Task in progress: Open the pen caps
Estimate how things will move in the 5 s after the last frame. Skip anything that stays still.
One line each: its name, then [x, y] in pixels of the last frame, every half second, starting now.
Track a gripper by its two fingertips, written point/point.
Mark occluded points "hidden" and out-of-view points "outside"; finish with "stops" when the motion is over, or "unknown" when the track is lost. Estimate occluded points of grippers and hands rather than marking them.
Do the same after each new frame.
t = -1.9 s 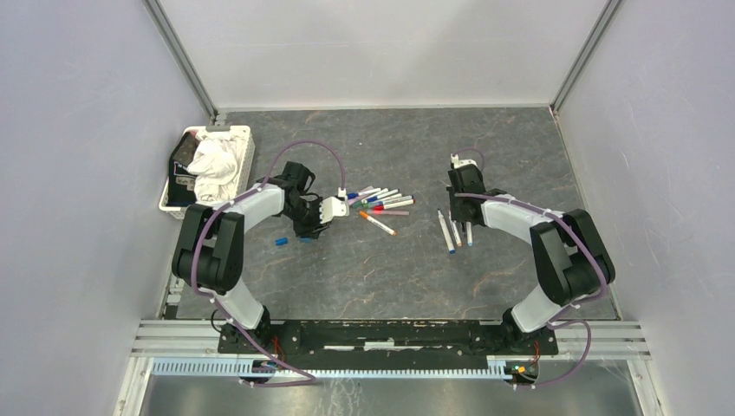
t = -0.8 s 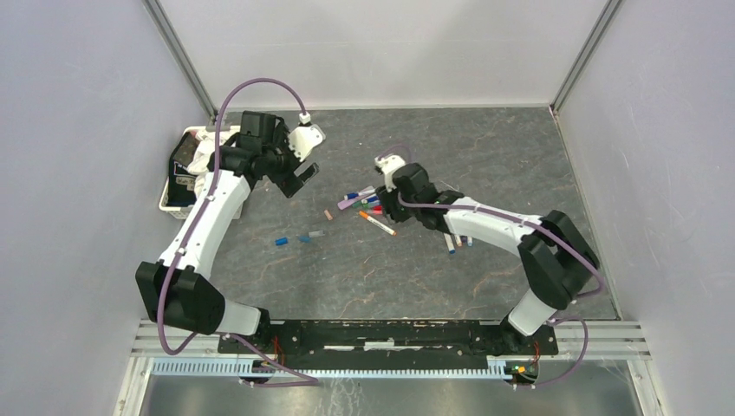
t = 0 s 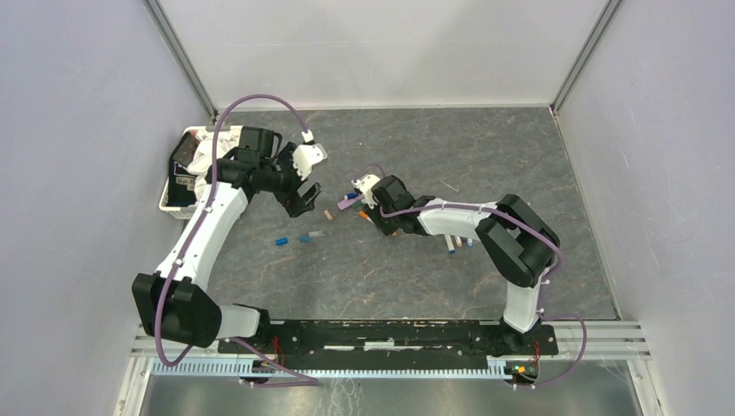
white marker with orange end: [379, 224] [375, 238] [356, 243] [351, 254] [352, 253] [355, 255] [392, 235] [434, 213] [456, 218] [457, 222] [458, 224]
orange cap: [363, 215] [358, 227] hidden hidden hidden hidden hidden hidden [305, 221] stops
robot's left gripper: [298, 179]/[314, 206] [308, 206]/[313, 236] [326, 227]/[320, 258] [332, 233]/[328, 252] [332, 247]/[331, 251] [333, 248]/[332, 251] [303, 220]/[303, 223] [301, 217]/[302, 220] [300, 217]/[302, 225] [300, 197]/[306, 219] [301, 154]/[311, 183]
robot's right gripper: [378, 227]/[382, 222] [377, 237]/[377, 237] [352, 241]/[352, 241] [349, 252]/[349, 252] [345, 255]/[346, 250] [344, 255]/[344, 255] [376, 264]/[376, 264] [433, 205]/[434, 205] [454, 212]/[455, 212] [452, 216]/[459, 215] [451, 210]/[460, 209]

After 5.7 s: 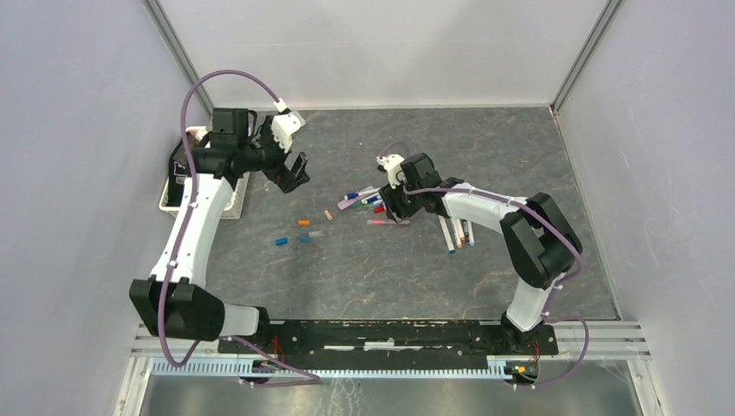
pink pen: [389, 222] [388, 225] [382, 232] [367, 240] [354, 250] [353, 250] [356, 249] [357, 248] [389, 252] [428, 212] [446, 221]
translucent pink cap: [373, 222] [373, 223] [366, 227] [350, 232] [339, 242] hidden hidden hidden hidden [313, 223] [310, 228]
robot's left gripper: [289, 153]/[309, 177] [294, 167]/[311, 190] [302, 184]/[312, 208] [323, 222]/[321, 250] [338, 229]/[334, 251] [336, 240]/[334, 250] [336, 246]/[335, 248] [331, 240]/[330, 242] [304, 225]/[304, 227] [311, 220]/[312, 225] [311, 208]/[314, 221]
robot's right gripper: [388, 215]/[401, 205] [384, 229]/[392, 219] [387, 233]/[387, 233] [359, 239]/[359, 239] [352, 249]/[352, 249] [351, 250]/[351, 250] [345, 254]/[346, 252] [348, 252]/[348, 251] [380, 256]/[380, 255] [430, 211]/[430, 211] [445, 216]/[450, 215]

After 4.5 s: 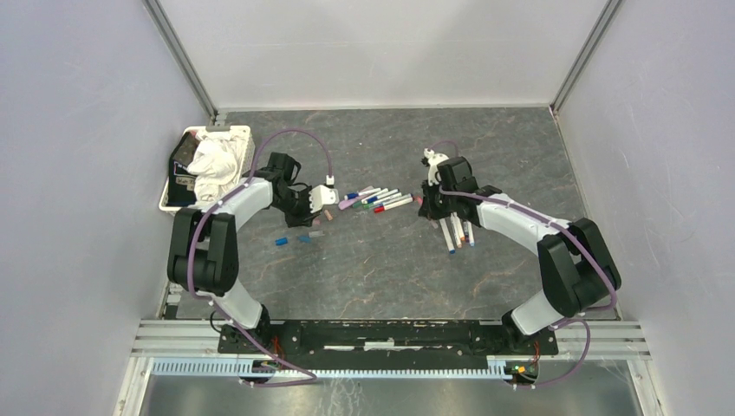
pink pen: [427, 211] [446, 221] [446, 225] [445, 225] [444, 225] [444, 225] [444, 225] hidden hidden [444, 225] [444, 225]
white marker with red end: [395, 205] [395, 205] [395, 205] [395, 205] [394, 206] [392, 209] [388, 217] [379, 234] [366, 250] [357, 253] [355, 254]
red cap: [379, 209] [379, 209] [379, 209] [379, 209] [378, 210] [375, 211] [372, 214] [363, 224] [347, 241] [335, 245] [334, 247]
robot's left gripper: [311, 220]/[312, 225] [311, 215]/[313, 224] [308, 158]/[318, 182] [304, 160]/[319, 187] [305, 171]/[319, 197] [306, 174]/[319, 200] [306, 179]/[318, 206] [312, 198]/[315, 228] [319, 220]/[315, 251] [335, 232]/[327, 259] [339, 241]/[334, 256]
robot's right gripper: [423, 212]/[423, 212] [445, 215]/[449, 215] [445, 217]/[453, 215] [400, 197]/[413, 188] [397, 207]/[408, 196] [393, 211]/[401, 201] [393, 222]/[396, 218] [386, 232]/[386, 232] [372, 254]/[372, 254] [362, 254]/[362, 254] [360, 255]/[360, 255]

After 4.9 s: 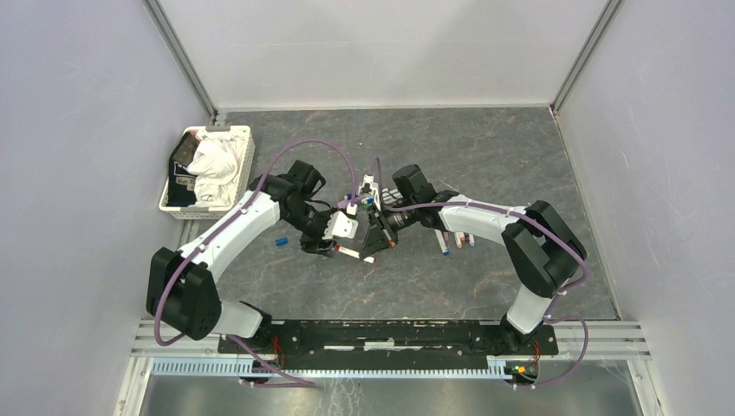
white marker with red end: [355, 254] [355, 254] [357, 254] [362, 258] [395, 232] [442, 218] [451, 220] [448, 225] stops
red cap: [334, 247] hidden hidden hidden hidden hidden hidden hidden [288, 222] stops
uncapped white marker with blue end: [439, 233] [439, 233] [439, 233] [439, 233] [439, 233] [439, 233] [436, 234] [432, 234] [427, 235] stops
robot's left gripper: [339, 239]/[333, 256] [337, 249]/[336, 252] [338, 249]/[337, 251] [322, 233]/[321, 235] [292, 215]/[292, 217] [287, 218]/[288, 220] [288, 218]/[295, 229] [284, 169]/[300, 189] [271, 146]/[295, 167] [275, 158]/[298, 178] [276, 160]/[298, 181]
robot's right gripper: [360, 255]/[360, 255] [359, 257]/[359, 254] [349, 254]/[349, 252] [353, 255]/[353, 253] [379, 235]/[381, 234] [445, 211]/[447, 211] [454, 216]/[456, 216] [449, 218]/[456, 217] [399, 185]/[416, 176] [392, 203]/[403, 188] [397, 209]/[406, 197]

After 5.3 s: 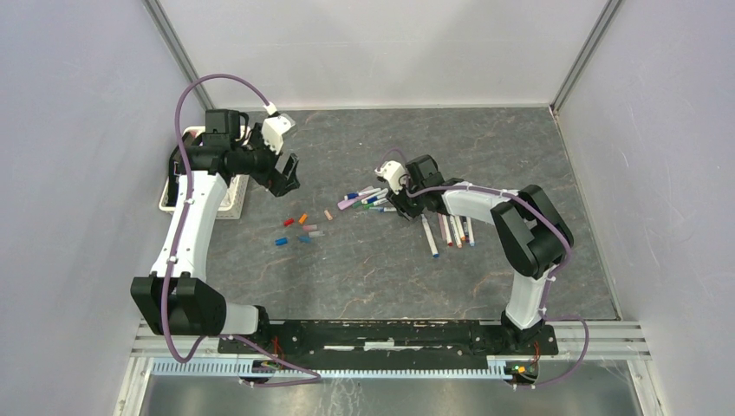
white marker with green end: [385, 200] [385, 200] [385, 200] [382, 204] [380, 209] [377, 209] [367, 220] [350, 243] [344, 249] stops
green cap: [366, 207] [366, 207] [366, 207] [363, 206] [362, 208] [359, 205] [347, 213] [327, 236] hidden hidden hidden
robot's left gripper: [277, 163]/[299, 184] [279, 167]/[299, 188] [279, 169]/[299, 190] [279, 170]/[299, 191] [279, 171]/[299, 192] [282, 174]/[300, 196] [297, 202]/[304, 230] [320, 225]/[316, 256] [326, 243]/[322, 259] [324, 248]/[323, 250] [324, 247]/[324, 249]
robot's right gripper: [399, 213]/[405, 205] [392, 188]/[402, 177] [388, 201]/[396, 190] [394, 208]/[399, 202] [385, 214]/[389, 207] [383, 211]/[383, 211] [370, 204]/[370, 204] [351, 248]/[351, 248] [345, 249]/[345, 249] [342, 250]/[343, 248] [326, 252]/[327, 249]

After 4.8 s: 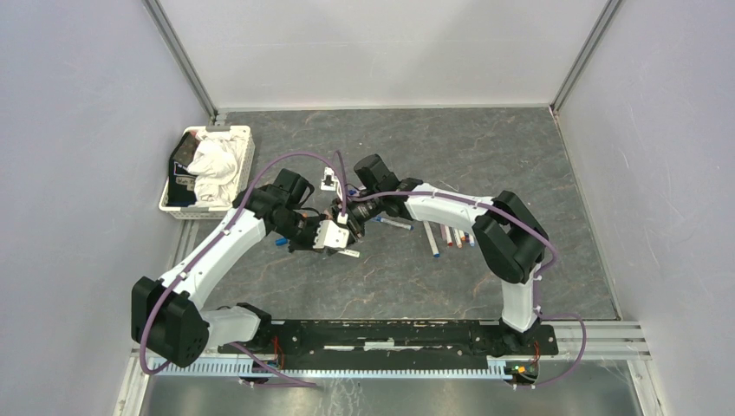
white marker with green end: [341, 251] [343, 252] [385, 266] [408, 231] [414, 226] [422, 229] [428, 232] stops
robot's left gripper: [324, 248]/[323, 250] [324, 248]/[324, 250] [294, 219]/[294, 220] [299, 241]/[299, 243] [299, 234]/[300, 246] [302, 205]/[306, 224] [301, 186]/[308, 216] [296, 170]/[307, 202] [295, 169]/[306, 200] [294, 174]/[305, 205] [303, 188]/[308, 221]
robot's right gripper: [328, 252]/[329, 248] [329, 252]/[329, 252] [372, 267]/[372, 267] [403, 222]/[403, 222] [413, 219]/[413, 219] [420, 221]/[423, 221] [425, 224]/[440, 220] [382, 189]/[396, 175] [390, 203]/[399, 190] [394, 201]/[394, 201] [390, 196]/[390, 196]

